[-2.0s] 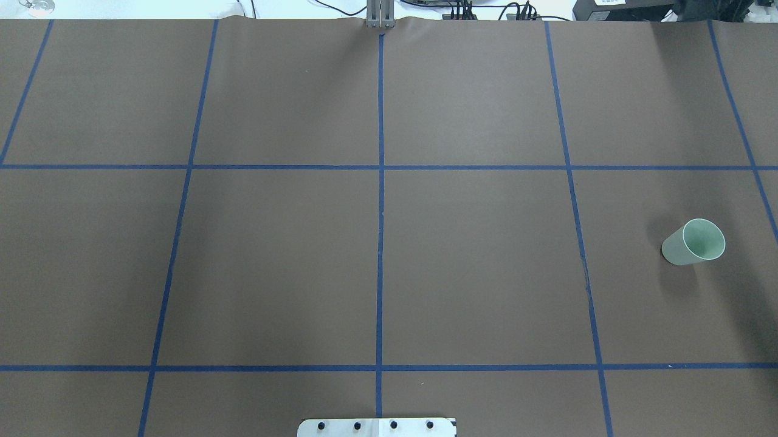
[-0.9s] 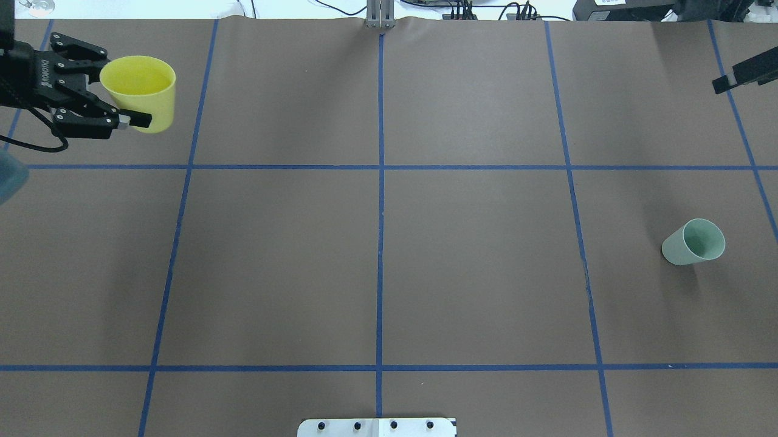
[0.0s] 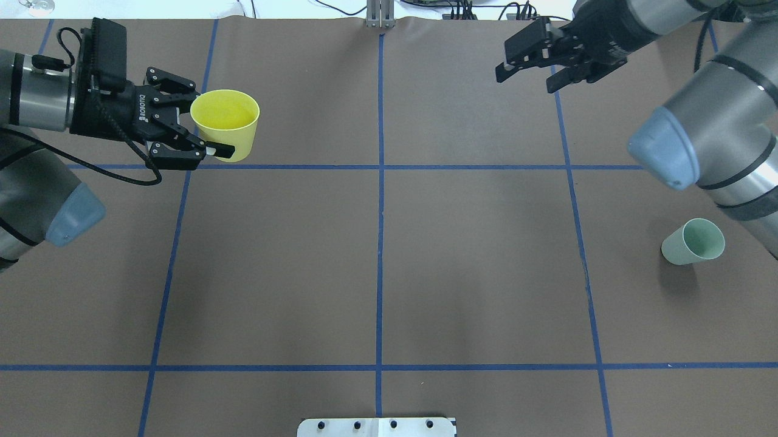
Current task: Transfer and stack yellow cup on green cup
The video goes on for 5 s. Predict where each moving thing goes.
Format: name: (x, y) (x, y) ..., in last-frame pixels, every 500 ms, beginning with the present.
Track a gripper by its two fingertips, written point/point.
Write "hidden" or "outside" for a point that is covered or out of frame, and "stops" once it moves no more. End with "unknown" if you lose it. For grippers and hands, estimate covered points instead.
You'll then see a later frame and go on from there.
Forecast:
yellow cup: (226, 125) (266, 141) (295, 162) (300, 166) (305, 171) (306, 172) (306, 174) (306, 176) stops
left gripper: (235, 152)/(218, 102) (275, 168)/(259, 120) (304, 187)/(289, 141) (309, 192)/(293, 145) (314, 196)/(298, 149) (316, 199)/(299, 151) (316, 199)/(299, 152) (316, 200)/(299, 154) (316, 204)/(299, 156) (316, 208)/(300, 157) (317, 212)/(301, 159)
right gripper: (498, 78)/(550, 89) (407, 114)/(465, 133) (360, 147)/(421, 165) (339, 150)/(402, 169) (318, 153)/(382, 172) (303, 153)/(368, 172) (303, 158)/(367, 174) (302, 171)/(364, 185) (316, 177)/(347, 186) (327, 181)/(337, 186) (330, 180)/(340, 184)

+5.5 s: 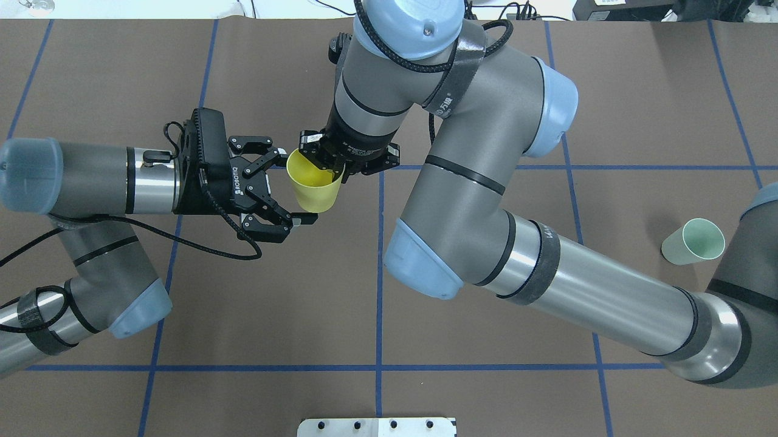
yellow cup: (315, 180) (337, 173) (385, 138) (461, 108) (518, 101) (572, 105) (618, 129) (661, 157) (701, 190) (732, 213) (733, 216)
left gripper: (317, 217)/(303, 160) (314, 218)/(300, 163) (303, 211)/(288, 159) (242, 170)/(221, 134) (140, 142)/(127, 123) (78, 125)/(70, 117) outside outside outside outside outside
right gripper: (334, 178)/(344, 182) (358, 175)/(366, 180) (405, 141)/(412, 147) (480, 111)/(487, 117) (538, 102)/(546, 107) (590, 106)/(598, 109) (634, 127)/(641, 130) (674, 154)/(682, 156) (712, 187)/(720, 189) (742, 209)/(750, 212) (743, 213)/(752, 215)

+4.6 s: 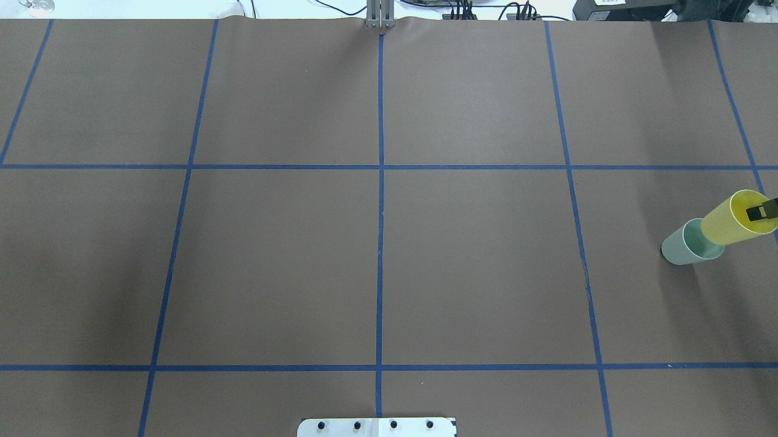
yellow cup: (738, 217) (732, 216) (722, 220) (718, 222) (702, 238) stops
right gripper: (748, 214)/(756, 216) (742, 213)/(751, 215) (730, 216)/(740, 217) (728, 219)/(737, 219) (717, 220)/(732, 221) (722, 215)/(738, 215) outside outside outside outside outside

